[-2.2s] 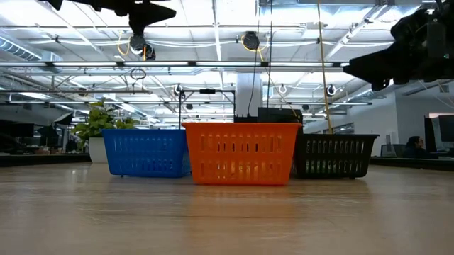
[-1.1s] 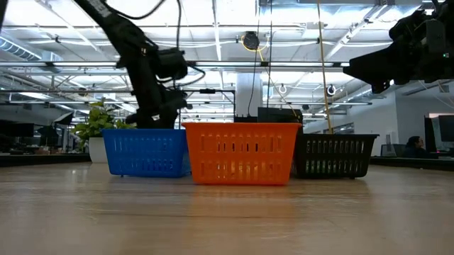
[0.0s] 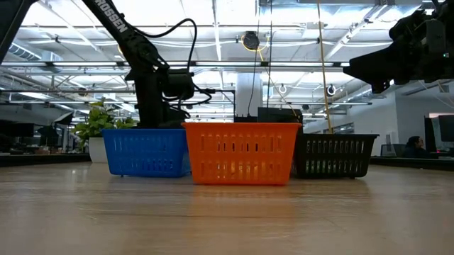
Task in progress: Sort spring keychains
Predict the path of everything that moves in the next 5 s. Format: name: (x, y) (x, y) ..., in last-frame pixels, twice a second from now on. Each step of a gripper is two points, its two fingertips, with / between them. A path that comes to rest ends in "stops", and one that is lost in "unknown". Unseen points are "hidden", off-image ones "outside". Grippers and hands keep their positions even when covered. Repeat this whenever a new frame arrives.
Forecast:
yellow spring keychain: hidden hidden hidden hidden (192, 88) (206, 57) (220, 69) (232, 101) (233, 104) hidden hidden
robot's left gripper: (152, 166)/(157, 167) (154, 167)/(154, 167) (158, 165)/(159, 165) (172, 133)/(172, 133) (184, 93)/(184, 93) (199, 45)/(199, 45) (215, 74)/(214, 73) (224, 95)/(222, 93) (228, 94)/(223, 88) (190, 93)/(185, 83) (50, 106)/(33, 92)

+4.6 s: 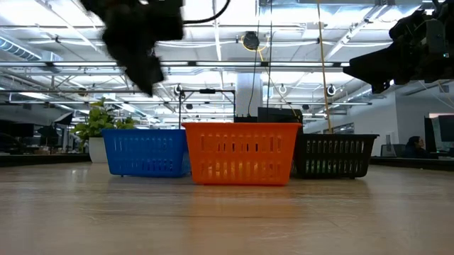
yellow spring keychain: hidden hidden hidden hidden hidden hidden (1, 156) (57, 130) (150, 87) (217, 71) (236, 105)
robot's left gripper: (160, 94)/(154, 83) (25, 112)/(4, 98) outside outside outside outside outside (48, 123)/(46, 122) (153, 80)/(153, 80) (213, 59)/(213, 59) (232, 95)/(232, 95)

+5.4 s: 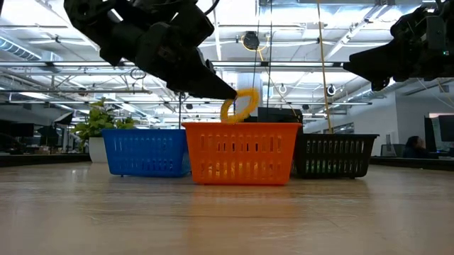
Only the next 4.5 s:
robot's left gripper: (235, 94)/(233, 92) (234, 86)/(231, 80) outside outside outside outside (92, 0)/outside (99, 14)/(89, 4) (107, 42)/(97, 34) (106, 57)/(97, 51)

